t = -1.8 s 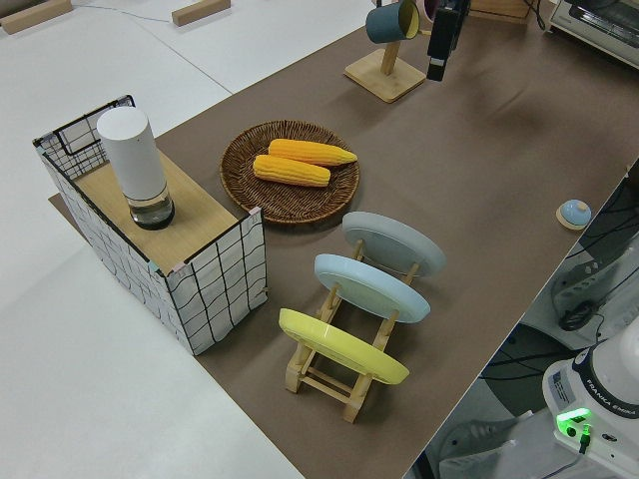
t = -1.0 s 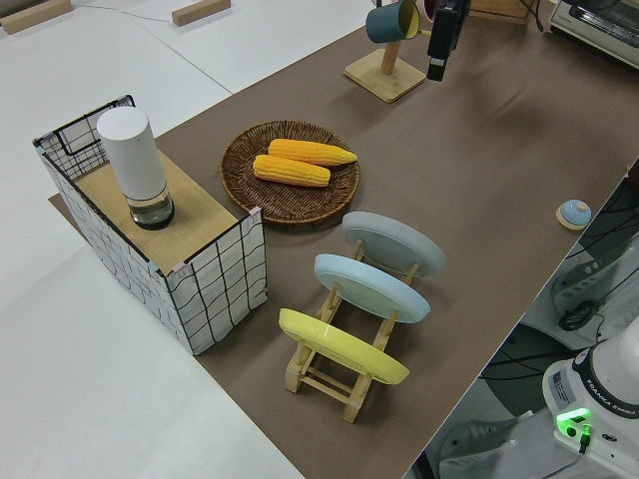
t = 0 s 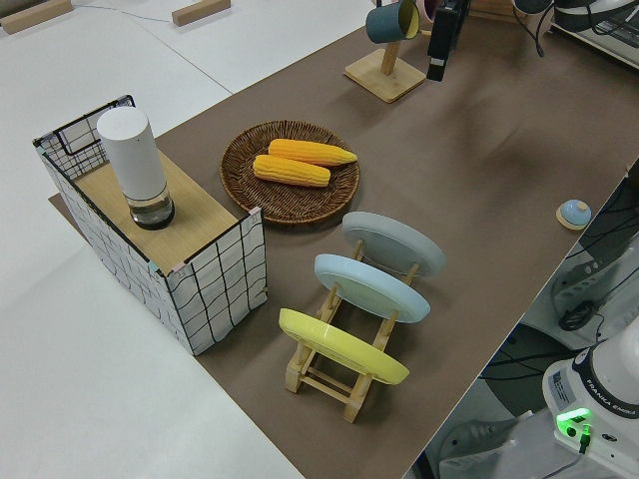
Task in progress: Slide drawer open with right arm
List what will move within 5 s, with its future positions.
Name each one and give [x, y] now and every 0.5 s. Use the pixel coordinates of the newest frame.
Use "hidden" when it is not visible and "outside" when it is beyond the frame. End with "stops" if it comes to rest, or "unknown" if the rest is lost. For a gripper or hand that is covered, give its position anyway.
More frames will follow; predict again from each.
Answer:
wooden drawer: hidden hidden hidden [499, 1] [504, 2] [509, 3] [512, 4] stops

